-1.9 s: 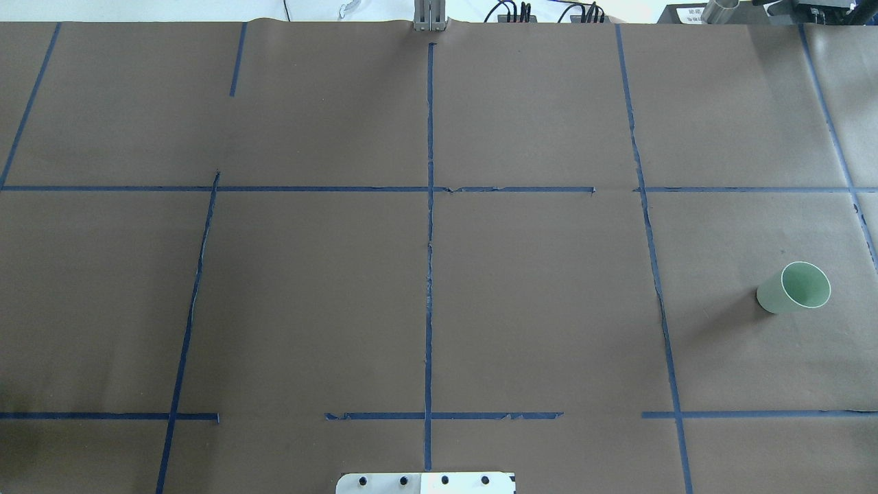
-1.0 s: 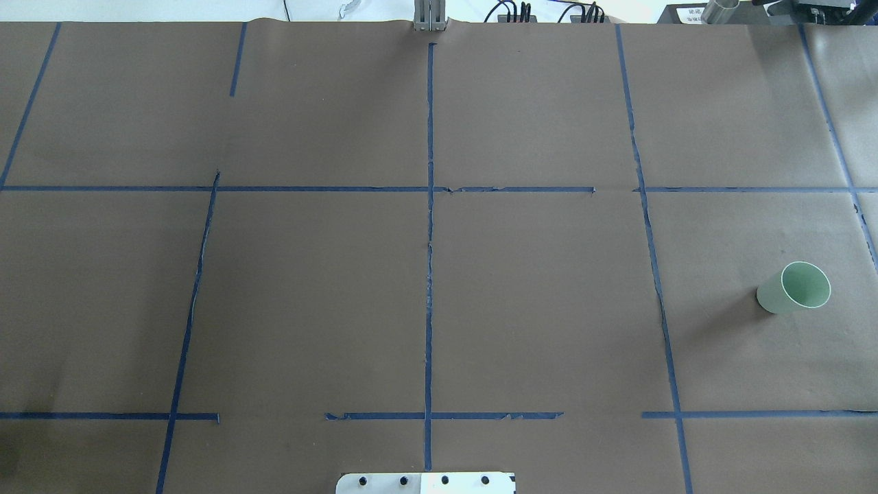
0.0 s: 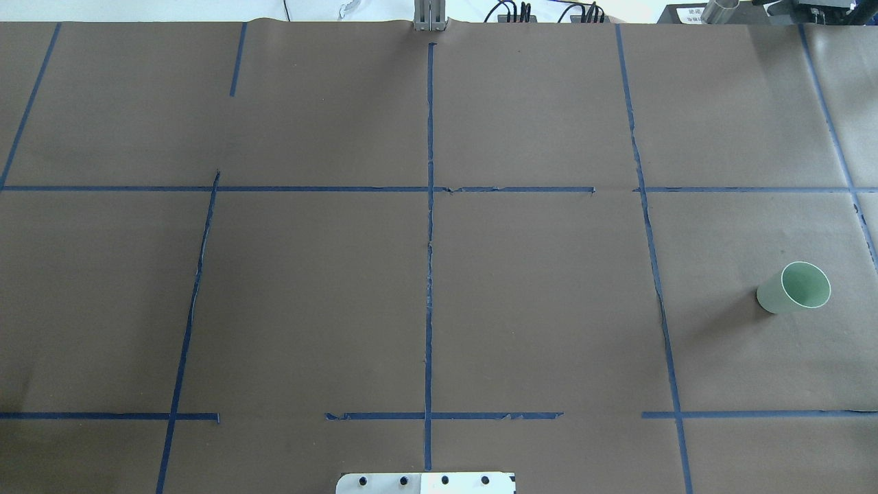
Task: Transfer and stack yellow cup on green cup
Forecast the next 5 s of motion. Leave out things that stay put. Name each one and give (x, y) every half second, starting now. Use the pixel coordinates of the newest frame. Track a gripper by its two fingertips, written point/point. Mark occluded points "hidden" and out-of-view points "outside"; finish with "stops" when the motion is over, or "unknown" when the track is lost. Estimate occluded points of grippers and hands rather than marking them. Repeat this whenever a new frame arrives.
yellow cup: hidden hidden hidden hidden hidden hidden hidden hidden (333, 38) (402, 98) (430, 120)
robot's left gripper: outside outside outside outside outside outside outside outside (320, 43)/(365, 46) (386, 104)/(429, 103) (413, 124)/(455, 123)
robot's right gripper: outside outside outside outside outside outside outside outside (846, 159)/outside (731, 102)/(795, 108) (608, 93)/(674, 106)

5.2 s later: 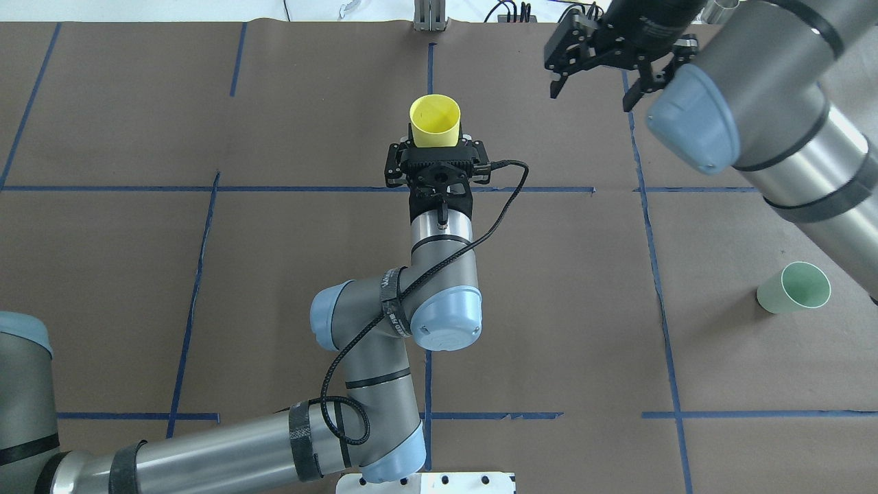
robot's right gripper: (556, 92)/(623, 105) (471, 74)/(535, 83) (450, 88)/(509, 90) (443, 93)/(499, 92) (436, 117)/(485, 114) (435, 124)/(479, 121) (447, 133)/(476, 130) (448, 138)/(476, 135) (452, 131)/(481, 128) (450, 127)/(477, 123) (450, 126)/(473, 123)

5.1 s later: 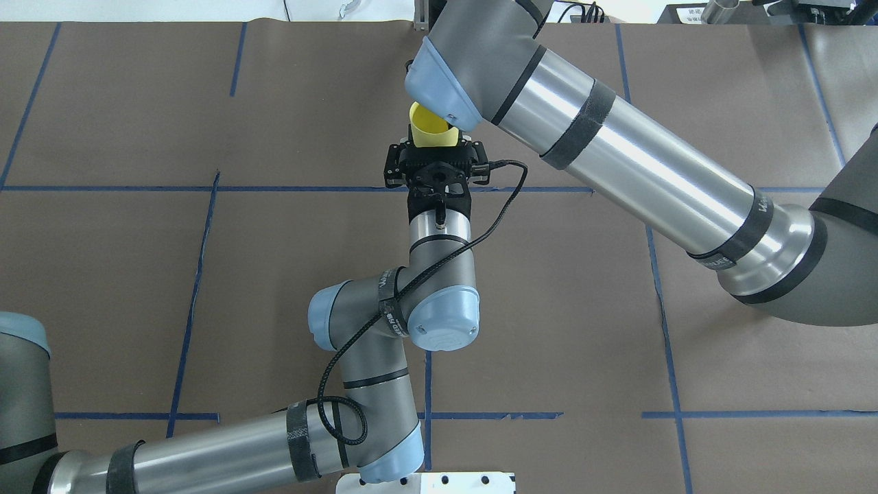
yellow cup: (435, 125) (431, 121) (428, 118) (431, 64) (453, 3) (523, 7) (637, 64) (740, 147) (810, 218) (837, 258) (839, 273)
robot's left gripper: (415, 127)/(456, 125) (414, 127)/(456, 126) (405, 130)/(462, 131) (392, 137)/(450, 139) (382, 136)/(437, 145) (353, 98)/(407, 115) (289, 88)/(342, 107) (197, 82)/(255, 95) (112, 100)/(167, 111) (98, 109)/(152, 122) (98, 109)/(151, 122)
robot's right gripper: (450, 126)/(473, 123) (458, 123)/(460, 123) (455, 118)/(457, 117) (454, 52)/(456, 52) outside outside (671, 53)/(673, 53) (774, 132)/(775, 132) (844, 214)/(846, 214) (873, 257)/(875, 257) (868, 273)/(870, 273)

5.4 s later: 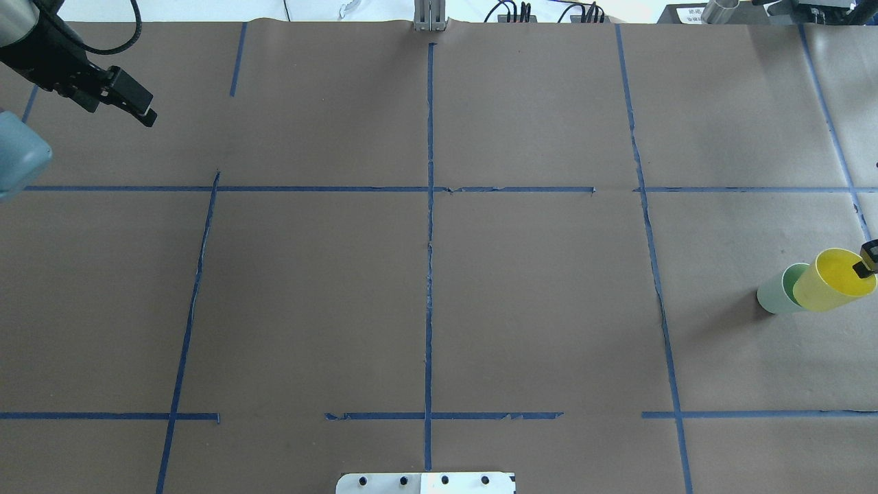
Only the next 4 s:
yellow cup: (834, 280) (819, 278) (812, 278) stops
robot's left gripper: (98, 108)/(151, 122) (98, 108)/(152, 122) (99, 107)/(152, 121) (73, 99)/(124, 118) outside outside outside outside outside
robot's right gripper: (862, 275)/(863, 275) (851, 266)/(853, 265) (839, 268)/(871, 260) outside outside outside stops

